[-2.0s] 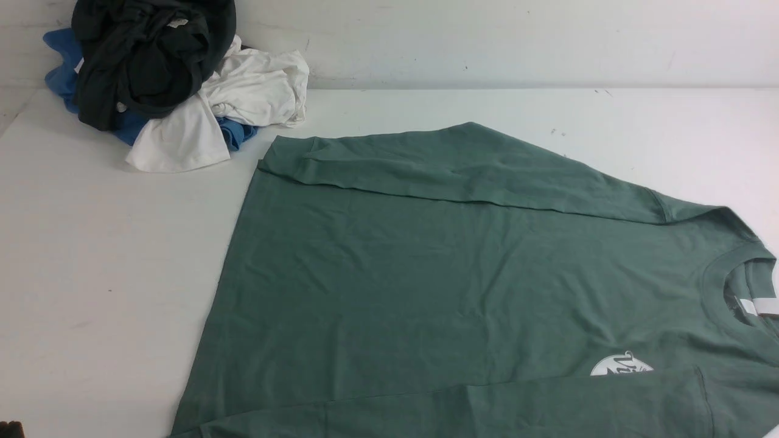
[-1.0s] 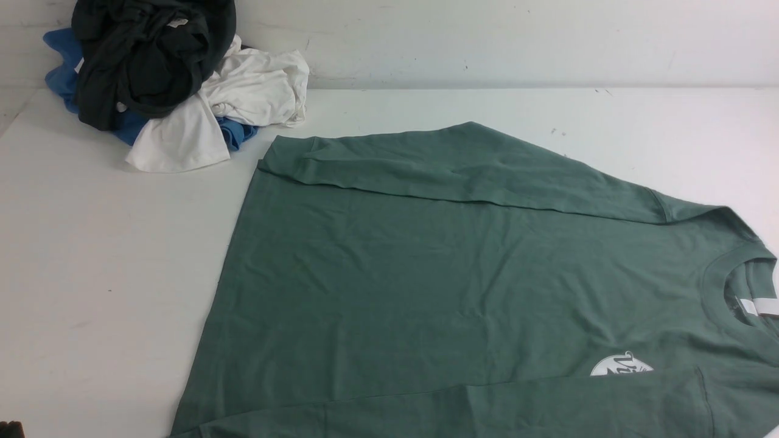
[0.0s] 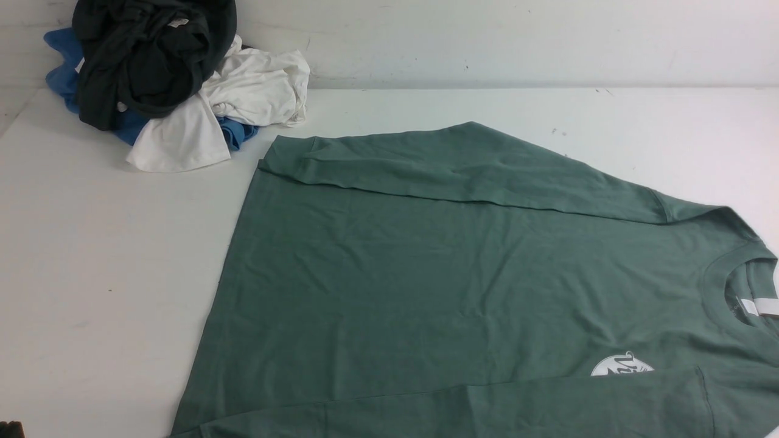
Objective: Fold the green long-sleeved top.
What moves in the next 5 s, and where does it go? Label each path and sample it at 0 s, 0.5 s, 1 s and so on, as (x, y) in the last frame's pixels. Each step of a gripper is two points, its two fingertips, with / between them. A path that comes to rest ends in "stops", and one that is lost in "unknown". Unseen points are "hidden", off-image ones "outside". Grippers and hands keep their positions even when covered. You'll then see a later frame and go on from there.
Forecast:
green long-sleeved top: (480, 304) (480, 304) (480, 304) (480, 304) (480, 304) (480, 304) (480, 304) (476, 303) (469, 302) (464, 299) (458, 292)
robot's left gripper: (15, 437)/(15, 437) (22, 436)/(23, 436) (74, 409)/(74, 409) (40, 366)/(40, 366) (51, 380)/(55, 381) outside outside outside (152, 295)/(155, 296) (210, 165)/(213, 166) (218, 121)/(221, 121)
robot's right gripper: outside outside outside outside outside (748, 437)/(748, 437) (748, 431)/(748, 431) (746, 427)/(746, 427) (735, 392)/(735, 392) (718, 359)/(718, 359) (716, 350)/(717, 350)

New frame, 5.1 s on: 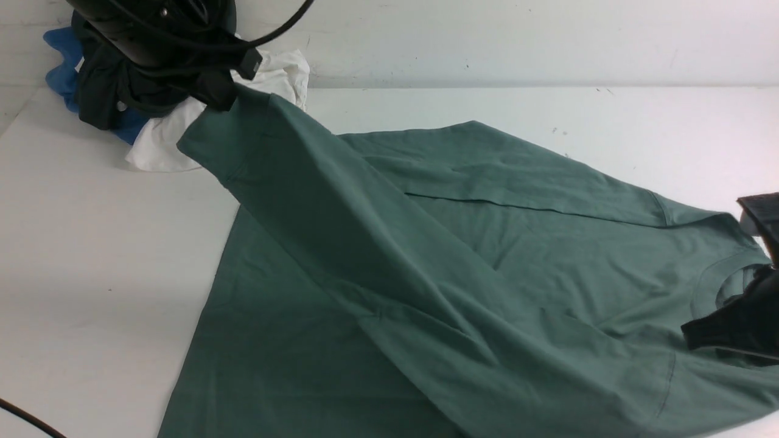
green long-sleeved top: (456, 291) (458, 294) (459, 294) (459, 292) (465, 301) (467, 301) (467, 301) (467, 301) (467, 301) (466, 305) (464, 310)
robot's left gripper: (221, 97)/(224, 98) (228, 120)/(231, 121) (230, 123)/(232, 124) (235, 118)/(238, 118) (257, 170)/(260, 171) (242, 151)/(279, 155) (273, 147)/(299, 148) (290, 164)/(305, 163) (293, 146)/(294, 146) (263, 131)/(264, 131) (216, 209)/(217, 209)
robot's right gripper: (721, 348)/(726, 347) (664, 371)/(697, 369) (663, 361)/(676, 361) (750, 353)/(751, 353) (752, 359)/(757, 359) (716, 272)/(755, 271) (664, 255)/(698, 254) (663, 257)/(697, 255) (661, 261)/(694, 259) (661, 267)/(695, 265) (694, 246)/(730, 243)

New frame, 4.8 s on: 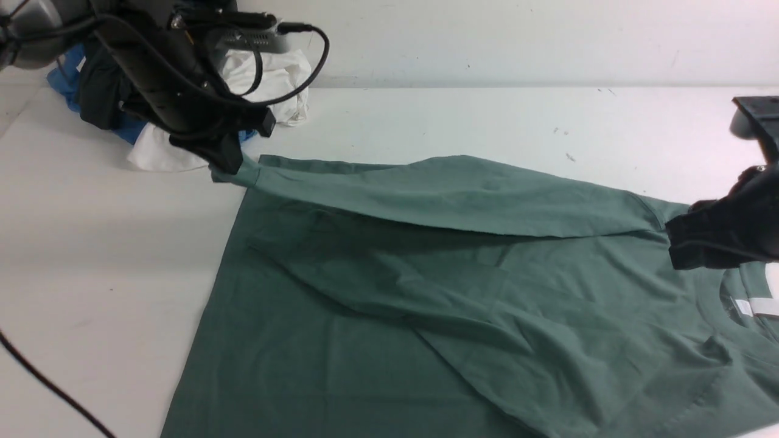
green long-sleeved top: (465, 309) (463, 313) (463, 314) (463, 314) (463, 314) (461, 315) (459, 318) (455, 321) (451, 324) (447, 312) (445, 277)
robot's left gripper: (235, 161)/(236, 162) (204, 295)/(211, 297) (227, 336)/(256, 372) outside outside outside outside outside outside outside (124, 291)/(125, 293)
robot's right gripper: (675, 260)/(709, 257) (681, 258)/(717, 252) (650, 349)/(680, 325) (644, 366)/(672, 336) (645, 367)/(671, 336) (645, 367)/(671, 336) (644, 370)/(669, 337) (660, 429)/(674, 384) outside/(673, 431) outside (680, 322)/(681, 320)

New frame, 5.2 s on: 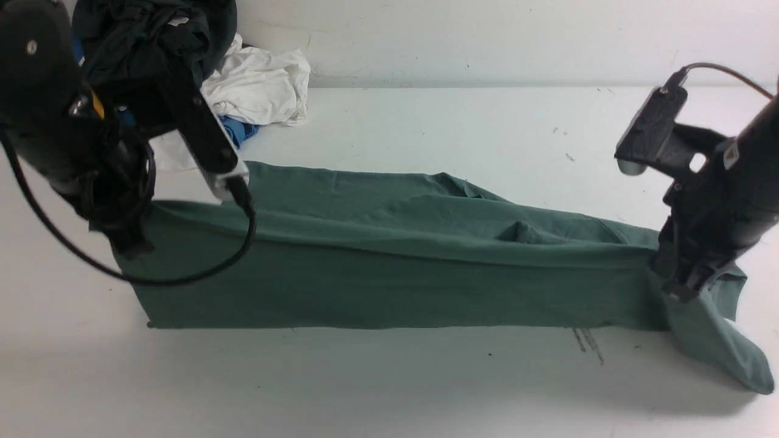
green long-sleeved top: (444, 265) (440, 223) (451, 221) (458, 218) (463, 224) (463, 224) (463, 224) (464, 224) stops
robot's left gripper: (132, 213)/(133, 216) (203, 102)/(204, 104) (236, 136)/(237, 138) (249, 142)/(253, 146) (212, 140)/(243, 157) (259, 190)/(260, 190) (265, 208)/(265, 208) (251, 231)/(251, 231) stops
robot's right gripper: (664, 271)/(665, 270) (637, 179)/(638, 178) (610, 190)/(611, 189) (602, 174)/(603, 173) (599, 158)/(607, 152) (651, 153)/(672, 148) (627, 261)/(648, 257) (670, 259)/(705, 255) (689, 237)/(733, 228) (714, 235)/(717, 234) (700, 196)/(703, 194)

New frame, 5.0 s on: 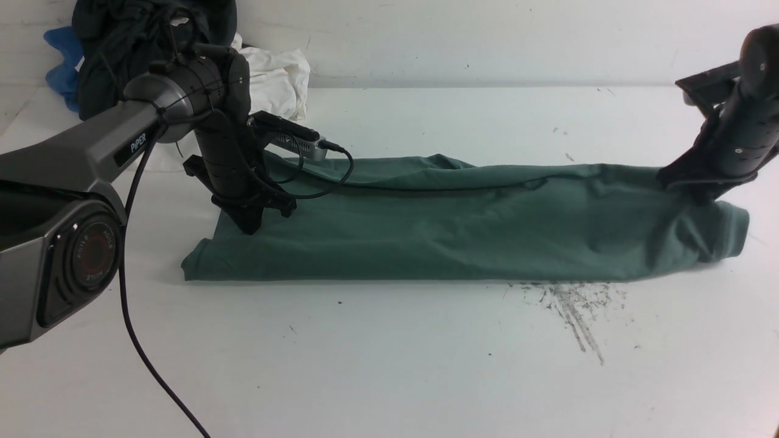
green long-sleeved top: (469, 220) (460, 220) (460, 220) (460, 220) (461, 220) (460, 226) (455, 254) (449, 269) (443, 275) (439, 276) (502, 273)
robot's left gripper: (251, 234)/(251, 234) (242, 230)/(242, 230) (246, 214)/(246, 214) (244, 240)/(244, 240) (246, 243)/(246, 243) (248, 245)/(248, 245) (239, 256)/(239, 256) (192, 300)/(192, 300) (183, 253)/(183, 253) (188, 268)/(188, 268) (192, 275)/(192, 275)
robot's right gripper: (698, 199)/(702, 198) (712, 191)/(747, 187) (509, 166)/(519, 164) (422, 177)/(422, 177) (454, 171)/(454, 171) (581, 229)/(581, 229) (598, 264)/(598, 264) (638, 277)/(639, 277) (754, 241)/outside (687, 276)/(737, 284) outside

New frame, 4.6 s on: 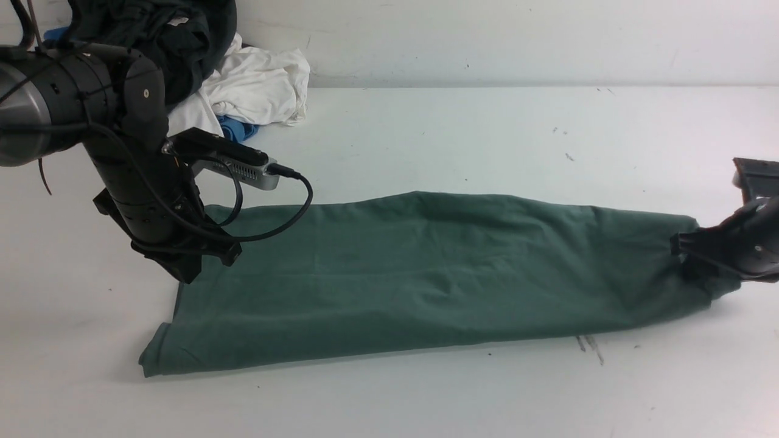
green long-sleeved top: (438, 276) (519, 272) (599, 268) (561, 293) (561, 293) (540, 282) (511, 271) (466, 274) stops
robot's left gripper: (190, 274)/(190, 274) (191, 272)/(191, 272) (205, 265)/(205, 265) (207, 270)/(207, 270) (377, 224)/(377, 224) (455, 278)/(455, 278) (388, 284)/(388, 284) (334, 215)/(334, 216) (148, 254)/(148, 254) outside outside
robot's right gripper: (685, 277)/(717, 280) outside (642, 116)/(644, 116) (438, 199)/(457, 192) (651, 198)/(672, 191) (673, 314)/(674, 314) (590, 272)/(590, 272) (587, 204)/(587, 204) (777, 86)/(777, 86) outside outside

